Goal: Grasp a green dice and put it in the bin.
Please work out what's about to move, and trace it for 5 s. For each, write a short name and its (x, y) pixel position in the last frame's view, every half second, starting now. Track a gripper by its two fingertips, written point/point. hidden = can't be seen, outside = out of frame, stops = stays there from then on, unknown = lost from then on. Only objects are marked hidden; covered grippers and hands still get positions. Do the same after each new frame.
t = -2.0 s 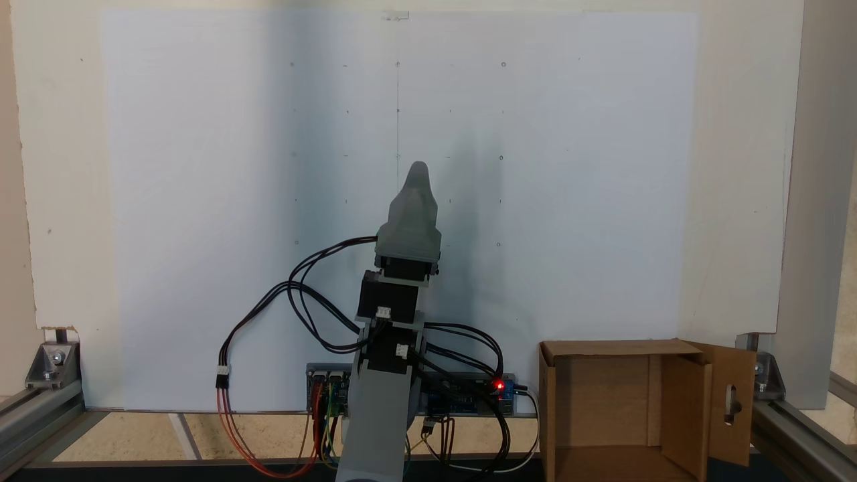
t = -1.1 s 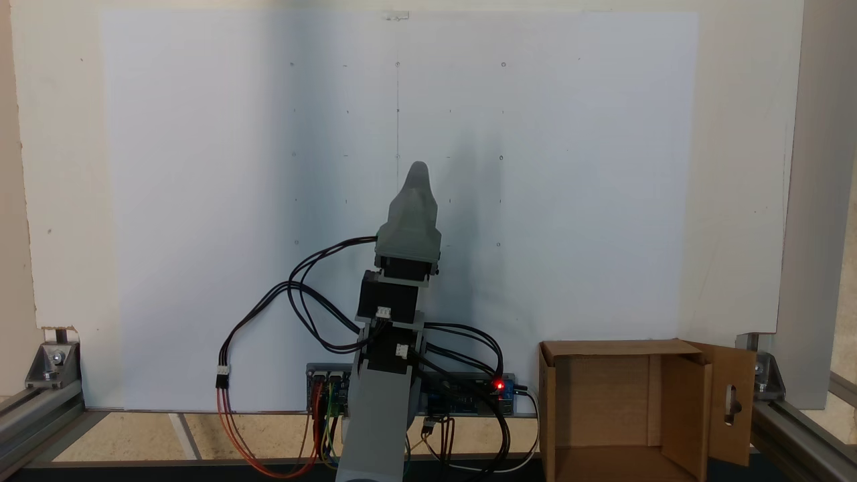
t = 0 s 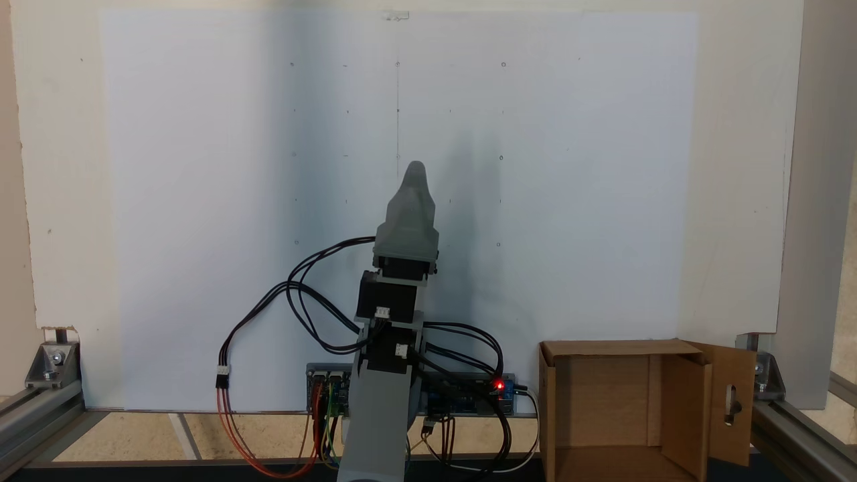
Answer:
grey robot gripper: (410, 186)/(416, 163) (392, 185)/(399, 162) (393, 140)/(396, 138) (393, 129)/(395, 145) (393, 169)/(394, 200) (392, 210)/(394, 254) (392, 219)/(394, 272) (391, 221)/(394, 275) (390, 214)/(392, 274) (389, 205)/(390, 271) (391, 204)/(391, 269)

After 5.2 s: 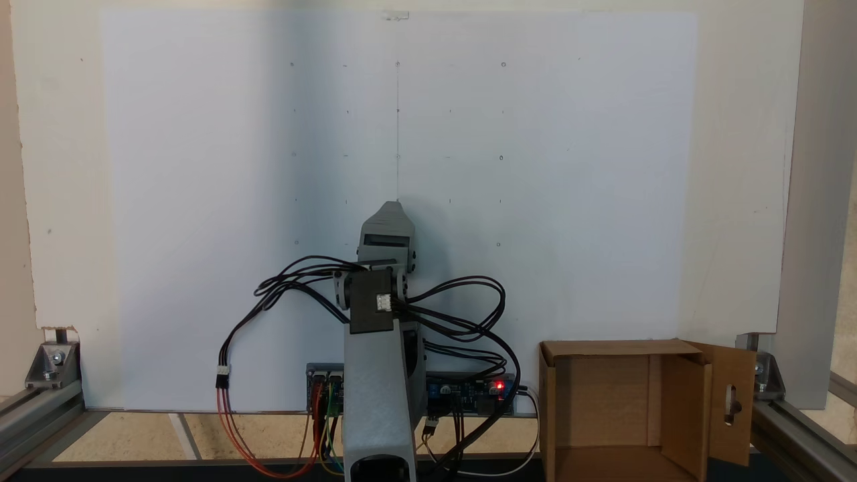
green dice: hidden hidden hidden hidden hidden hidden (529, 221) (563, 294) (610, 394) hidden (636, 418)
grey robot gripper: (392, 204)/(391, 269) (396, 206)/(395, 265) (396, 214)/(395, 265) (395, 223)/(395, 264) (395, 231)/(395, 264) (458, 223)/(447, 252) (525, 213)/(502, 240) (577, 290)/(546, 306) (624, 399)/(587, 400) (739, 394)/(667, 406) (621, 146)/(607, 158)

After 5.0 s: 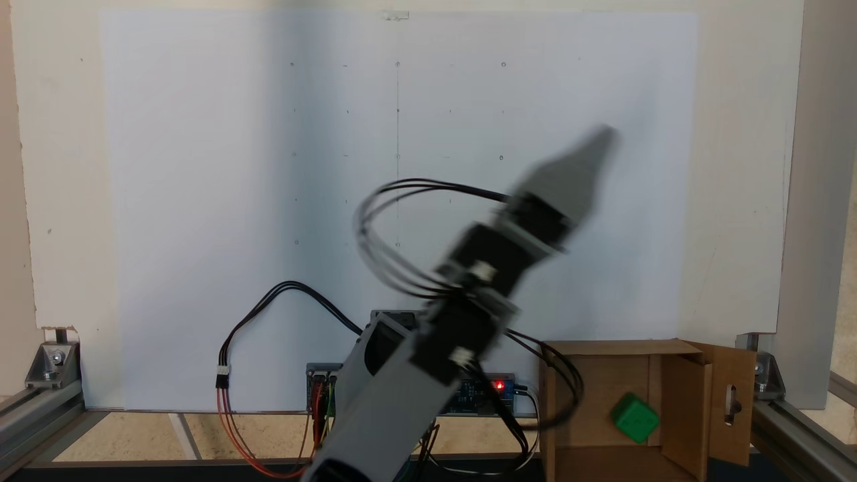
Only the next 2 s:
grey robot gripper: (612, 129)/(603, 141) (416, 107)/(416, 114) (381, 134)/(390, 129) (374, 176)/(388, 150) (373, 201)/(388, 163)

